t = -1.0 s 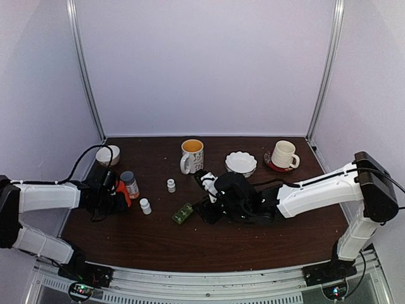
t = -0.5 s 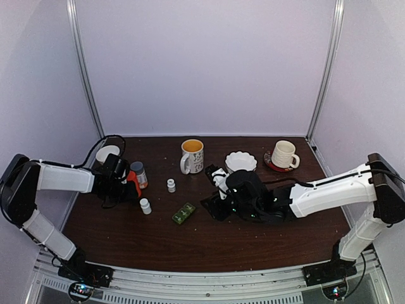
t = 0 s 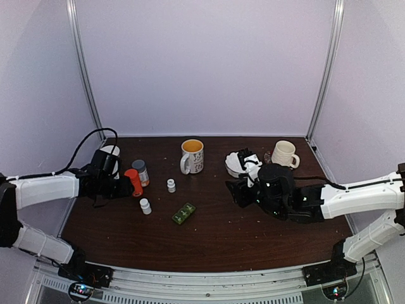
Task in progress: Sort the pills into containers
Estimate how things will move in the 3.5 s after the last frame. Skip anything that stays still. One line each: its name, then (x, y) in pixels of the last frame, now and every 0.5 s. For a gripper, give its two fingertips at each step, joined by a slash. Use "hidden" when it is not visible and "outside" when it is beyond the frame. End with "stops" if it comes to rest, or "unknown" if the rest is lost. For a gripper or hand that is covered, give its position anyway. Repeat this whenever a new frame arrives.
robot's left gripper: (123, 190)/(133, 188) (94, 177)/(117, 172) (82, 168)/(107, 168) (71, 175)/(94, 175) (71, 171)/(93, 171) (74, 161)/(96, 162) (82, 162)/(102, 163) (82, 162)/(103, 164)
robot's right gripper: (227, 182)/(240, 176) (269, 153)/(297, 150) (314, 158)/(339, 162) (310, 164)/(333, 166) (311, 158)/(333, 162) stops

